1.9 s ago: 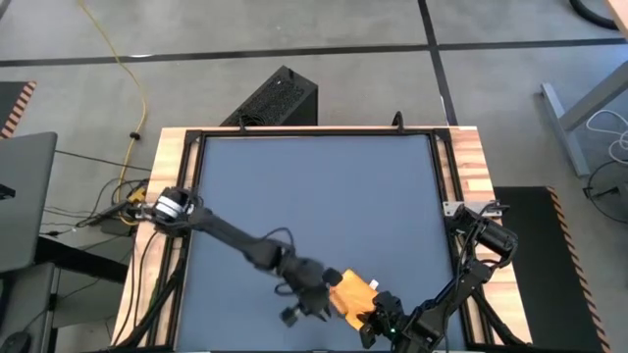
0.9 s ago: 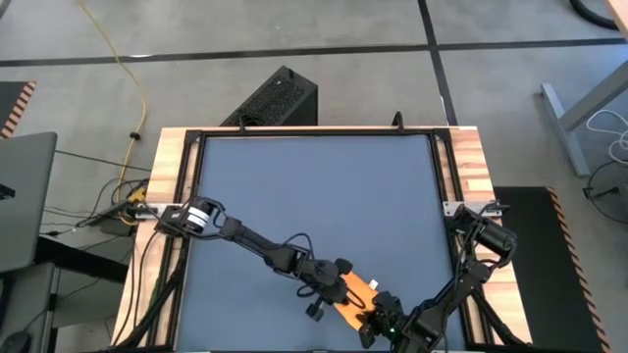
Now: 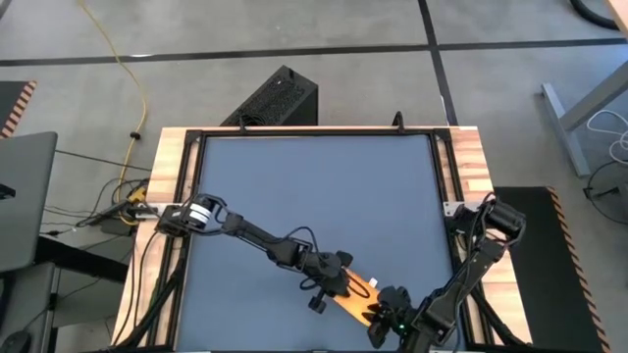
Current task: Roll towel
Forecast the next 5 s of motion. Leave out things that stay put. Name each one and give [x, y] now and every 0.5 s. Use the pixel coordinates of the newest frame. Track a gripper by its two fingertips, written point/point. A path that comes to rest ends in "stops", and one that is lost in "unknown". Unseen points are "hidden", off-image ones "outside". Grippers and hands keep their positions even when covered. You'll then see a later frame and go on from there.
robot's left gripper: [348, 294]/[348, 294] [350, 288]/[350, 288] [350, 289]/[350, 289] [349, 291]/[349, 291] [349, 283]/[349, 283] [353, 273]/[353, 273] [360, 292]/[360, 292] [356, 281]/[356, 281] [355, 275]/[355, 275] stops
robot's right gripper: [362, 315]/[368, 308] [356, 310]/[361, 302] [355, 301]/[359, 294] [355, 308]/[359, 302] [363, 307]/[367, 303] [372, 299]/[373, 298] [371, 296]/[371, 296] [371, 296]/[371, 295] [373, 293]/[375, 292] [370, 296]/[372, 294] [375, 302]/[377, 301]

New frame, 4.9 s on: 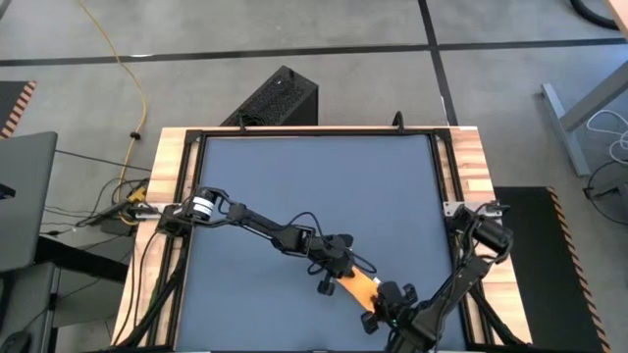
orange towel: [361, 289] [362, 290] [360, 289] [363, 292] [365, 292] [367, 292] [364, 285] [347, 269] [309, 244] [252, 233] [239, 248]
robot's left gripper: [353, 275]/[353, 275] [353, 275]/[353, 275] [351, 275]/[351, 275] [356, 277]/[356, 278] [362, 295]/[352, 308] [373, 290]/[363, 305] [369, 278]/[362, 293] [353, 270]/[353, 271] [306, 232]/[306, 233] [239, 221]/[240, 222] [239, 244]/[240, 244]
robot's right gripper: [374, 300]/[376, 299] [379, 294]/[382, 292] [385, 298]/[388, 297] [393, 295]/[396, 293] [394, 298]/[396, 296] [392, 297]/[394, 295] [392, 297]/[395, 295] [392, 296]/[395, 294] [378, 287]/[380, 285] [358, 283]/[359, 280] [342, 257]/[344, 254]

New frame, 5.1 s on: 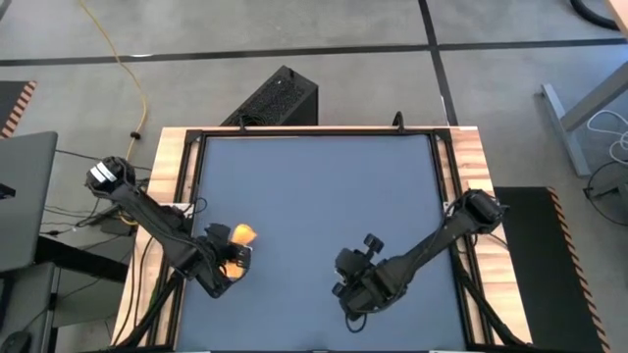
orange towel: [237, 251] [241, 247] [256, 241] [267, 238] [273, 248] [277, 256] [277, 269] [274, 275] [276, 275] [274, 270] [285, 267]
robot's left gripper: [241, 245]/[242, 245] [240, 242]/[247, 244] [257, 235]/[264, 240] [267, 230]/[274, 237] [271, 229]/[277, 240] [256, 242]/[263, 252] [254, 268]/[261, 276] [258, 271]/[263, 277] [266, 274]/[266, 274] [269, 282]/[269, 282] [280, 282]/[280, 282]
robot's right gripper: [340, 255]/[342, 253] [338, 247]/[339, 244] [337, 239]/[339, 237] [338, 241]/[340, 238] [343, 237]/[345, 235] [329, 259]/[330, 256] [301, 283]/[301, 282] [286, 289]/[287, 288] [286, 284]/[286, 284] [270, 272]/[270, 271] [287, 268]/[287, 267]

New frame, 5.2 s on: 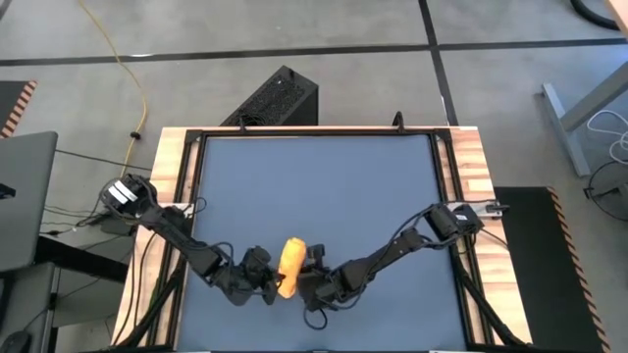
orange towel: [290, 267] [299, 260] [303, 255] [302, 253] [307, 258] [318, 267] [324, 273] [322, 272] stops
robot's left gripper: [285, 277]/[285, 277] [296, 268]/[296, 268] [298, 263]/[299, 263] [299, 258]/[299, 259] [298, 261]/[298, 262] [311, 273]/[312, 275] [314, 265]/[319, 271] [305, 260]/[310, 267] [303, 248]/[307, 258] [303, 258]/[304, 266] [300, 273]/[302, 281]
robot's right gripper: [300, 270]/[300, 269] [316, 287]/[316, 286] [300, 283]/[300, 282] [290, 290]/[291, 290] [315, 298]/[315, 298] [332, 278]/[332, 277] [342, 263]/[342, 263] [339, 263]/[340, 263] [337, 255]/[337, 255] [345, 273]/[346, 273] [335, 264]/[336, 263]

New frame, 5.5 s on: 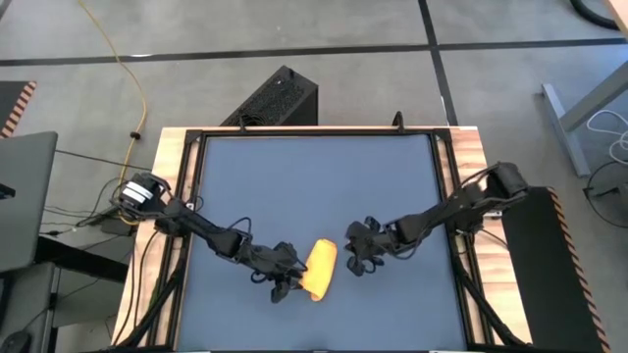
robot's left gripper: [303, 278]/[304, 287] [301, 227]/[301, 238] [261, 199]/[262, 208] [252, 201]/[253, 210] stops
robot's right gripper: [343, 249]/[343, 248] [349, 216]/[349, 215] [372, 191]/[372, 191] [379, 193]/[380, 192] [382, 185]/[383, 184] [383, 191]/[383, 190] stops

